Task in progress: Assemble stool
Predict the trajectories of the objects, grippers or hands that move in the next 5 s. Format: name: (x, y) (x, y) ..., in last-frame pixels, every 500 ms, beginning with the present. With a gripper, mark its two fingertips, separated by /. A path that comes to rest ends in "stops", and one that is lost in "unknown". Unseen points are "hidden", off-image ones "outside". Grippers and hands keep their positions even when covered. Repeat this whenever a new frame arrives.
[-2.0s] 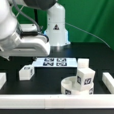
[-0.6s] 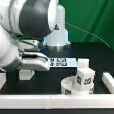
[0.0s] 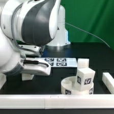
white stool leg: (28, 72) (28, 72) (30, 67) (29, 59) (36, 53) (41, 58) (57, 62) (54, 59) (41, 54) (40, 56) (49, 56)
gripper: (22, 72)/(32, 73) (22, 72)/(30, 73) (24, 67)/(32, 68) (23, 57)/(32, 58) (32, 43)/(43, 43) (36, 48)/(47, 48) (57, 50)/(68, 49) (47, 45)/(58, 44) (42, 43)/(53, 42) (41, 44)/(52, 42) (49, 46)/(60, 44)

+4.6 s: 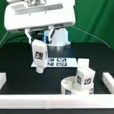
white stool leg: (40, 56) (52, 56) (61, 58) (61, 62) (61, 67) (64, 68) (67, 69) (69, 70) (68, 72) (68, 73) (68, 73)
white stool leg: (83, 70) (83, 70) (83, 70) (83, 70) (83, 70) (83, 70) (85, 70) (86, 71) (85, 71) stops
white stool leg: (85, 80) (85, 80) (85, 80) (85, 80) (85, 80) (85, 80) (88, 80) (90, 80) (89, 81) stops
round white stool seat: (77, 87) (77, 87) (77, 87) (77, 87) (77, 87) (78, 87) (80, 87) (81, 87) (80, 87) stops
gripper: (37, 44)/(48, 43) (54, 46)/(65, 44) (55, 47)/(66, 44) (54, 52)/(65, 50) (56, 58)/(66, 56) (57, 58)/(68, 56) (61, 58)/(72, 56) (64, 59)/(75, 57) (62, 63)/(73, 62) (59, 64)/(76, 61) (56, 64)/(78, 61)

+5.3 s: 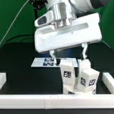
gripper: (61, 62)/(82, 58) (64, 56)/(86, 51) (67, 56)/(89, 51) (67, 56)/(89, 51) (66, 54)/(87, 49) (55, 50)/(77, 45) (56, 49)/(78, 45) (46, 55)/(66, 50) (50, 56)/(64, 50) (65, 67)/(66, 59) (67, 69)/(69, 61)

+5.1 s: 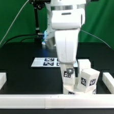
white stool leg: (68, 73) (68, 73) (70, 74) (74, 75) (79, 75) (84, 76) (89, 77) (89, 77) (90, 78) (92, 78) (92, 78)
white stool leg: (84, 71) (83, 72) (84, 72) (87, 72) (91, 71) (94, 71) (85, 71) (86, 72) (88, 72) (89, 73) (90, 73)
white stool leg: (89, 81) (89, 81) (93, 81) (98, 81) (104, 81) (108, 80) (107, 75) (106, 76) (107, 78) stops
round white stool seat: (80, 88) (80, 88) (82, 88) (86, 89) (92, 89) (96, 88) (96, 86) (96, 87) (96, 88) stops
gripper: (69, 71)/(71, 62) (71, 76)/(73, 69) (69, 75)/(74, 70) (70, 77)/(80, 73) (74, 77)/(85, 75) (78, 78)/(90, 78) (82, 77)/(90, 79) (82, 76)/(87, 80) (81, 75)/(89, 81) (83, 62)/(103, 66) (81, 63)/(105, 64)

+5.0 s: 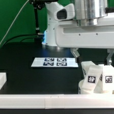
white stool leg: (92, 78) (92, 78) (92, 78) (92, 78) (92, 78) (90, 79) (94, 80) (96, 81) (98, 81) (99, 81) (99, 81)
white stool leg: (90, 73) (90, 73) (90, 73) (90, 73) (89, 73) (84, 73) (81, 75) (82, 76) (83, 76) (84, 76) (84, 76)
white stool leg: (107, 78) (107, 78) (107, 78) (107, 78) (107, 78) (104, 77) (101, 75) (100, 74) (101, 73) stops
round white stool seat: (96, 88) (96, 88) (96, 88) (96, 88) (96, 88) (92, 87) (92, 88) (93, 88) (94, 88) (96, 89) (96, 89)
gripper: (81, 63)/(105, 64) (81, 68)/(103, 65) (85, 67)/(99, 60) (88, 68)/(95, 60) (86, 77)/(94, 68) (87, 75)/(93, 71) (88, 76)/(98, 74) (93, 76)/(106, 77) (92, 75)/(103, 78) (95, 74)/(102, 78) (101, 73)/(101, 78)

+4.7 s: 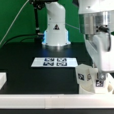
white stool leg: (99, 81) (99, 81) (99, 80) (99, 80) (99, 80) (99, 80) (99, 80) (98, 80) (98, 80) (101, 81) (103, 80)
white stool leg: (84, 76) (84, 76) (84, 76) (83, 76) (83, 76) (83, 76) (83, 76) (83, 76) (82, 76) (84, 76) (84, 76)
white stool leg: (101, 73) (101, 73) (100, 73) (100, 73) (100, 73) (100, 73) (100, 73) (100, 73) (99, 73) (101, 73) (98, 72)
gripper: (99, 74)/(102, 78) (102, 73)/(101, 79) (97, 62)/(111, 69) (94, 63)/outside (91, 67)/outside (94, 73)/(110, 67) (92, 75)/(107, 69) (94, 77)/(107, 72) (95, 75)/(107, 74) (96, 75)/(109, 77) (98, 74)/(109, 78)

